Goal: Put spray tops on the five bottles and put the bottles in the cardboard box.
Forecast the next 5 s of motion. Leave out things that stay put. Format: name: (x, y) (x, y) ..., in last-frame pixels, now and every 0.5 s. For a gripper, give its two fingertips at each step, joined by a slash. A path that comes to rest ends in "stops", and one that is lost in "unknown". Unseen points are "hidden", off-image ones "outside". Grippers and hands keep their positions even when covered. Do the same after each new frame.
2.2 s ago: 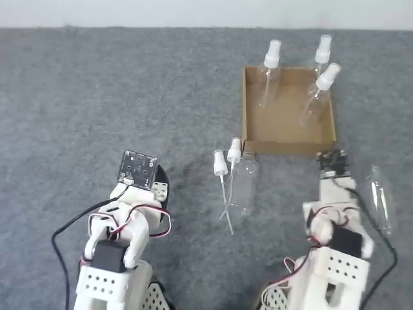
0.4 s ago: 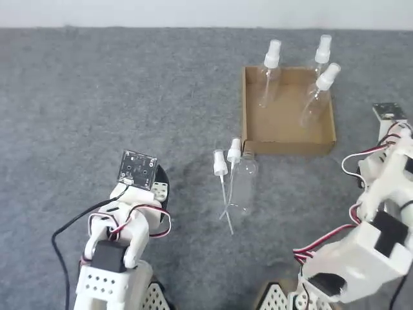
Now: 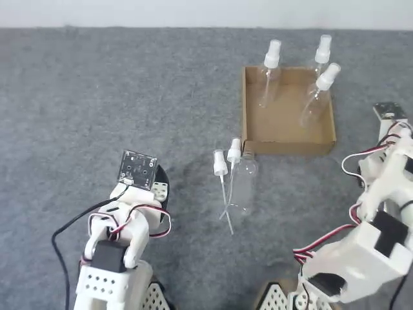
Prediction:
white spray top with tube: (223, 186) (223, 186) (223, 186) (223, 186) (223, 186) (216, 185) (195, 186) (171, 190) (156, 195) (156, 198) (153, 192)
left gripper: (155, 164)/(159, 165) (155, 164)/(159, 165) (155, 164)/(159, 165) (167, 153)/(172, 154) (196, 150)/(209, 154) (201, 156)/(219, 160) (192, 158)/(204, 161) (168, 157)/(180, 160) (154, 158)/(166, 160) (155, 160)/(167, 162) (152, 153)/(164, 154)
right gripper: (362, 188)/(395, 185) (359, 190)/(392, 186) (356, 192)/(388, 189) (357, 197)/(383, 192) (357, 198)/(381, 192) (357, 198)/(381, 192) (357, 198)/(381, 192) (359, 199)/(381, 192) (360, 197)/(382, 188) (361, 196)/(381, 185) (346, 195)/(367, 184)

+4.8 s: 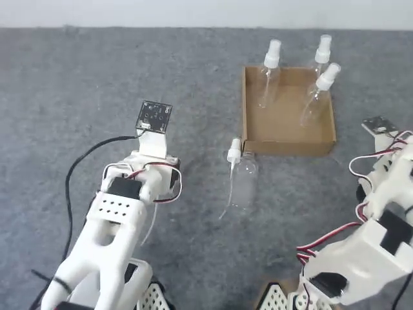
clear plastic bottle: hidden hidden (297, 165) hidden (188, 187) (187, 186) (188, 187) (190, 182) (192, 179) stops
white spray top with tube: (156, 198) (148, 183) (140, 168) (114, 139) (106, 128) (124, 121) (145, 130) (169, 148) (182, 160) stops
left gripper: (156, 161)/(168, 163) (146, 141)/(159, 142) (136, 120)/(151, 121) (102, 105)/(123, 105) (82, 94)/(104, 92) (97, 87)/(119, 84) (122, 97)/(142, 93) (151, 116)/(169, 114) (167, 128)/(184, 128) (170, 130)/(186, 131) (170, 129)/(187, 131)
right gripper: (359, 200)/(379, 189) (327, 187)/(349, 177) (294, 174)/(319, 165) (218, 184)/(239, 166) (176, 192)/(197, 169) (169, 194)/(189, 167) (171, 197)/(190, 168) (174, 191)/(193, 162) (176, 188)/(196, 159) stops

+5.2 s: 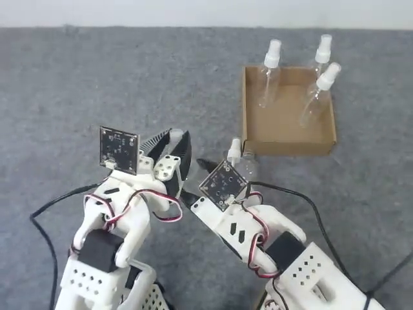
clear plastic bottle: (193, 178) (191, 176) (200, 165) (210, 155) (215, 139) (196, 120) (177, 129) (197, 136) (226, 123) (252, 104) (272, 92)
white spray top with tube: (185, 160) (183, 159) (193, 147) (203, 134) (208, 117) (188, 97) (168, 107) (191, 115) (222, 101) (253, 84) (277, 74)
left gripper: (171, 129)/(188, 130) (140, 110)/(170, 112) (138, 113)/(167, 115) (135, 115)/(164, 118) (141, 125)/(168, 129) (163, 148)/(196, 162) (164, 149)/(209, 175) (167, 147)/(212, 173) (164, 146)/(208, 164) (152, 142)/(174, 151) (143, 139)/(147, 139)
right gripper: (176, 186)/(196, 158) (174, 181)/(197, 157) (183, 167)/(208, 145) (192, 152)/(219, 132) (197, 134)/(226, 116) (178, 120)/(208, 99) (160, 133)/(188, 111) (176, 139)/(209, 120) (205, 123)/(239, 109) (235, 99)/(265, 92) (261, 82)/(286, 80)

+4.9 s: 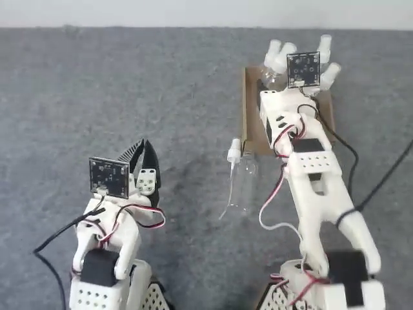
clear plastic bottle: (272, 89) (270, 98) (269, 101) (269, 101) (269, 107) (269, 110) stops
white spray top with tube: (277, 71) (274, 81) (272, 83) (273, 84) (273, 90) (272, 93) stops
left gripper: (143, 139)/(147, 139) (143, 139)/(147, 139) (143, 139)/(147, 139) (143, 139)/(147, 139) (143, 139)/(147, 139) (143, 139)/(147, 139) (143, 139)/(147, 139) (143, 139)/(147, 140) (146, 139)/(150, 140) (155, 138)/(158, 138) (149, 141)/(153, 141)
right gripper: (259, 79)/(286, 78) (259, 87)/(284, 85) (258, 89)/(283, 87) (259, 90)/(283, 88) (257, 91)/(287, 88) (256, 93)/(289, 89) (260, 84)/(298, 80) (249, 111)/(290, 103) (240, 146)/(280, 135) (238, 154)/(274, 142) (236, 156)/(271, 144)

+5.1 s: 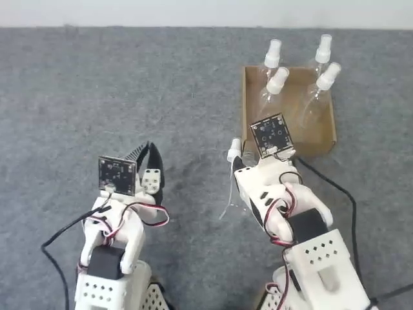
left gripper: (148, 141)/(152, 142) (145, 142)/(149, 142) (142, 143)/(146, 143) stops
right gripper: (236, 156)/(271, 145) (236, 156)/(271, 145) (236, 156)/(271, 145) (236, 156)/(271, 145) (236, 157)/(271, 145) (236, 159)/(270, 147) (236, 159)/(270, 147) (236, 159)/(270, 147) (236, 159)/(270, 147) (236, 160)/(271, 149) (234, 175)/(264, 170)

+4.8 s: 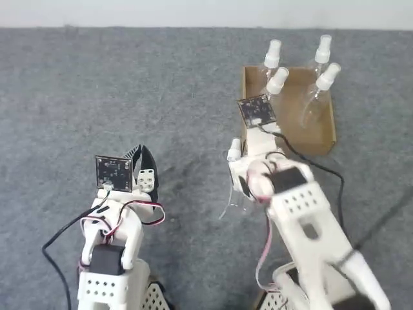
clear plastic bottle: (244, 183) (248, 185) (272, 194) hidden hidden hidden hidden hidden hidden hidden hidden
white spray top with tube: (232, 174) (233, 174) (233, 174) (233, 174) (233, 174) (233, 174) (229, 173) (225, 172) (222, 172) hidden hidden
left gripper: (140, 145)/(144, 145) (140, 145)/(144, 145) (140, 145)/(144, 145) (165, 152)/(168, 154) (219, 154)/(230, 161) (218, 147)/(234, 154) (211, 142)/(224, 147) (204, 138)/(215, 141) (198, 135)/(207, 138) (193, 141)/(204, 146) (189, 148)/(200, 154)
right gripper: (234, 172)/(266, 165) (235, 180)/(260, 178) (260, 187)/(283, 185) (339, 205)/(363, 204) (379, 223)/(403, 219) (387, 229)/(410, 224) stops

